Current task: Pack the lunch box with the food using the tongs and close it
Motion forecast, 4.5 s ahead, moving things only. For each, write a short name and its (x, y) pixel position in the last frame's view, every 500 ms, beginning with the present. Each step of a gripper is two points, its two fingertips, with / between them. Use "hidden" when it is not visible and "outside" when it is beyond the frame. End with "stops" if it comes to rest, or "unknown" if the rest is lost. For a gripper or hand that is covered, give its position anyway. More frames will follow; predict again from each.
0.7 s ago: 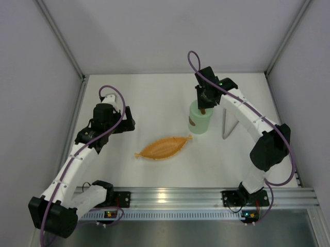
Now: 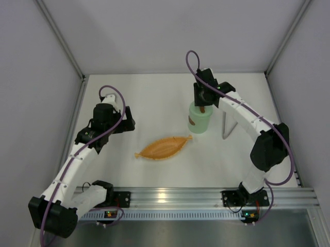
mint green lunch box: (200, 117) (202, 120) (205, 123) (207, 126) stops
right gripper: (199, 107)/(205, 106) (201, 109)/(207, 109) (204, 113)/(210, 113) (206, 118)/(212, 118) (206, 122)/(212, 122) (205, 121)/(212, 121) (205, 120)/(211, 121) (206, 115)/(213, 116) (218, 113)/(230, 116) (220, 117)/(232, 120)

